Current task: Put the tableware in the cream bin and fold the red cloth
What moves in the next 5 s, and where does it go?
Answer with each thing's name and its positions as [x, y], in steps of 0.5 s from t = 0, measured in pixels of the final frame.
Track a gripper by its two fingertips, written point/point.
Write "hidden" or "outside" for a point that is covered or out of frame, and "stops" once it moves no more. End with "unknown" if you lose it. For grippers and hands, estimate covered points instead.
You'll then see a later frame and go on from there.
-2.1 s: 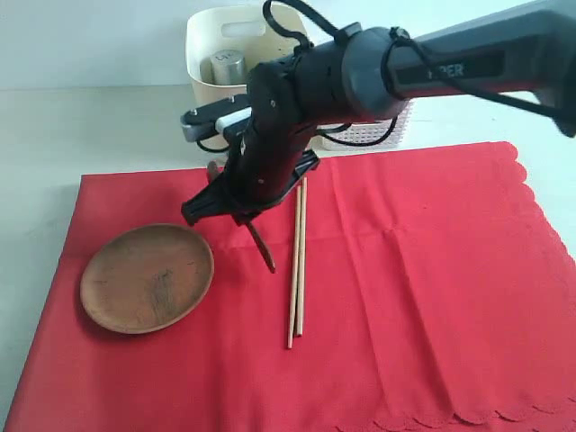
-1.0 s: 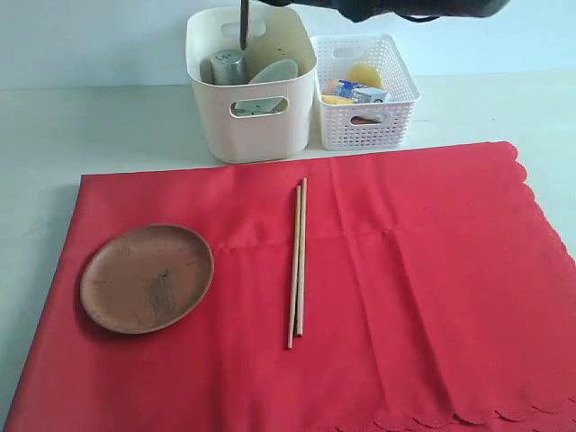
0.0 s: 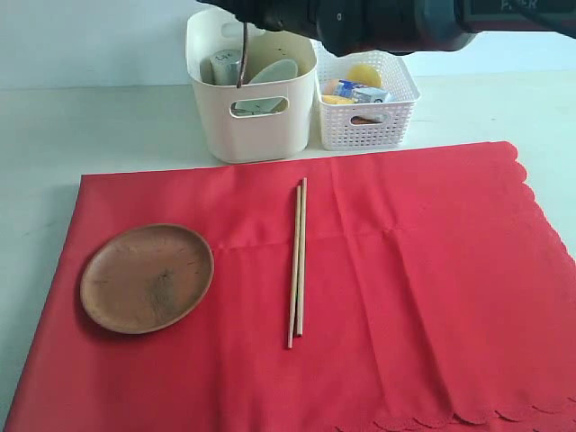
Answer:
dark wooden spoon: [244, 38] [251, 94] [252, 105] [252, 105] [252, 105] [252, 105] [252, 105] hidden [252, 105] hidden hidden
robot's right gripper: outside outside [229, 42]/[287, 39] outside [324, 138]/[324, 138] [316, 247]/[321, 247] [238, 237]/[263, 236] [176, 242]/[201, 238] [178, 242]/[212, 234] [165, 257]/[199, 246] [163, 253]/[197, 242]

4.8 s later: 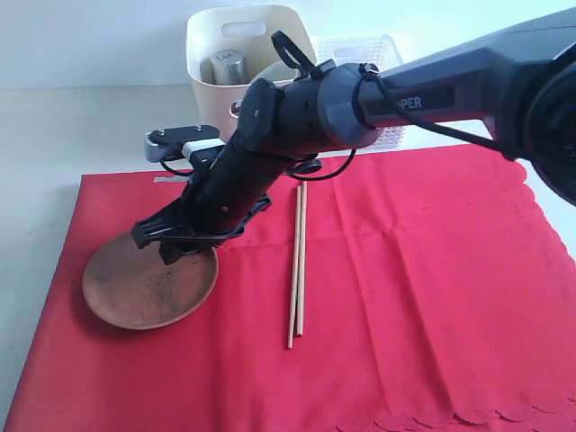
brown wooden plate: [150, 276] [154, 277] [154, 277] [150, 267] [155, 238] [192, 135] [229, 31] [252, 20] [254, 31] [261, 94] [261, 94]
robot's right gripper: [165, 261]/[199, 250] [162, 225]/[207, 212] [184, 261]/[218, 247] [190, 246]/[199, 243] [180, 194]/[187, 192] [224, 104]/[230, 104] [289, 15]/[295, 18] [302, 16]/[307, 20] [300, 13]/[308, 20] [278, 13]/[316, 29] [300, 39]/[339, 38]

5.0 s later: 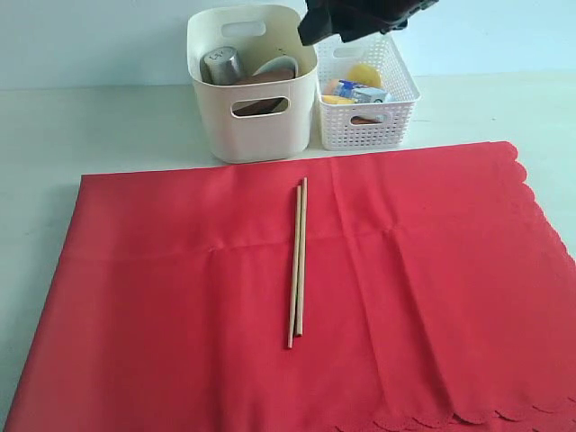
wooden chopstick: [294, 267] [294, 267] [295, 266] [297, 264] [299, 262] [299, 262] [301, 262] [310, 263] [260, 231] [201, 195] [172, 196]
wooden chopstick: [302, 257] [302, 257] [303, 257] [303, 257] [303, 257] [305, 257] [307, 257] [314, 258] [292, 210] [265, 153] [250, 154]
robot's right gripper: [300, 39]/[339, 38] [272, 175]/[279, 173] [282, 252]/[320, 244] [292, 262]/[310, 257] [300, 257]/[300, 257] [285, 252]/[313, 243] [293, 267]/[317, 254] [308, 271]/[319, 263] [301, 239]/[313, 231] [260, 134]/[266, 130] [236, 54]/[236, 54]

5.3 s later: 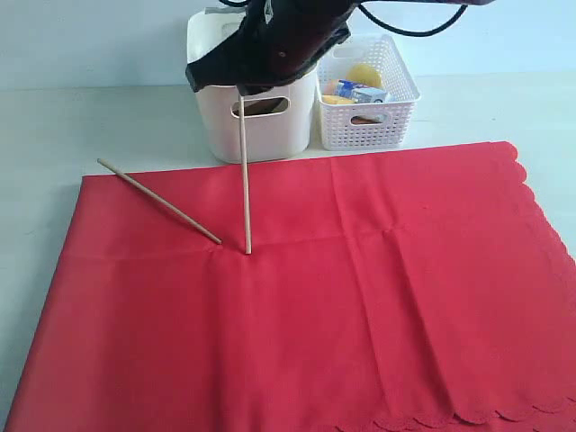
wooden chopstick: [159, 202] [159, 202] [159, 202] [159, 202] [159, 202] [159, 202] [159, 202] [159, 202] [155, 202] [162, 56] [206, 41]
wooden chopstick: [244, 162] [237, 138] [228, 108] [218, 31] [221, 21] [222, 51] [218, 79] hidden [218, 79] stops
robot's right gripper: [238, 93]/[260, 86] [212, 165]/[259, 151] [218, 93]/[224, 91] outside outside outside [192, 16]/[252, 1] [157, 222]/[197, 195] [166, 227]/[180, 217] [140, 57]/[146, 55] outside

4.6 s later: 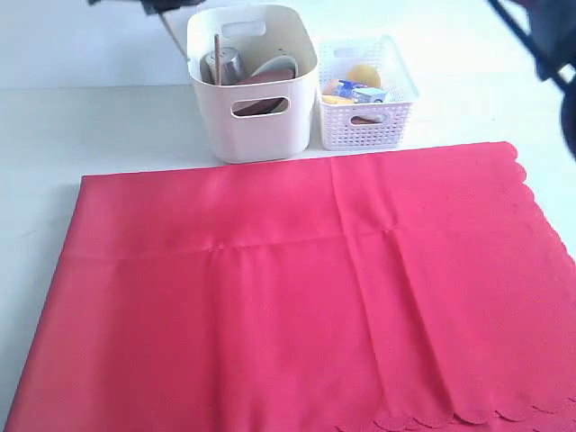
wooden chopstick: [164, 20] [216, 47] [269, 74] hidden hidden hidden hidden [279, 79] stops
robot's right gripper: [151, 5]/[157, 4] outside [262, 26]/[313, 19] outside [264, 18]/[265, 18] [301, 150]/[301, 150] [434, 71]/[434, 71] [446, 112]/[447, 112] [431, 111]/[431, 111] [412, 66]/[412, 66] [410, 60]/[411, 60]

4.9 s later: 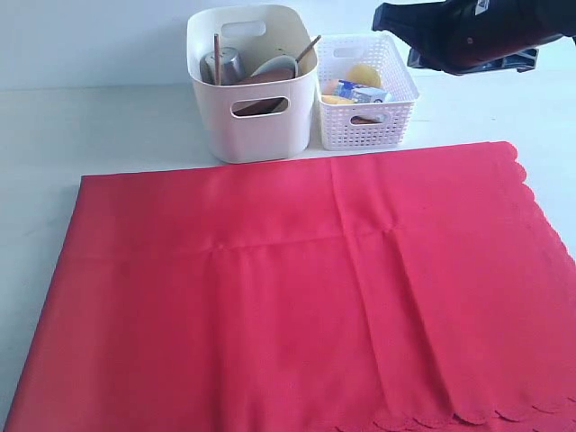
red cloth: [304, 295] [304, 295] [304, 295] [304, 295] [304, 295] [304, 295] [304, 295] [286, 296] [263, 297] [232, 295] [236, 286]
robot's left gripper: outside outside outside outside [51, 224]/[90, 215] [58, 253]/[107, 249] [69, 279]/[117, 272] [95, 275]/[97, 275] [32, 248]/[34, 248] [1, 233]/[3, 232] [58, 150]/[60, 150]
robot's right gripper: [410, 60]/[411, 60] [410, 61]/[411, 61] [413, 73]/[413, 74] [427, 119]/[428, 119] [411, 133]/[411, 133] [406, 152]/[406, 152] [405, 154]/[405, 154] [402, 154]/[403, 154] [396, 202]/[396, 202] [395, 225]/[396, 225] [393, 217]/[394, 217]

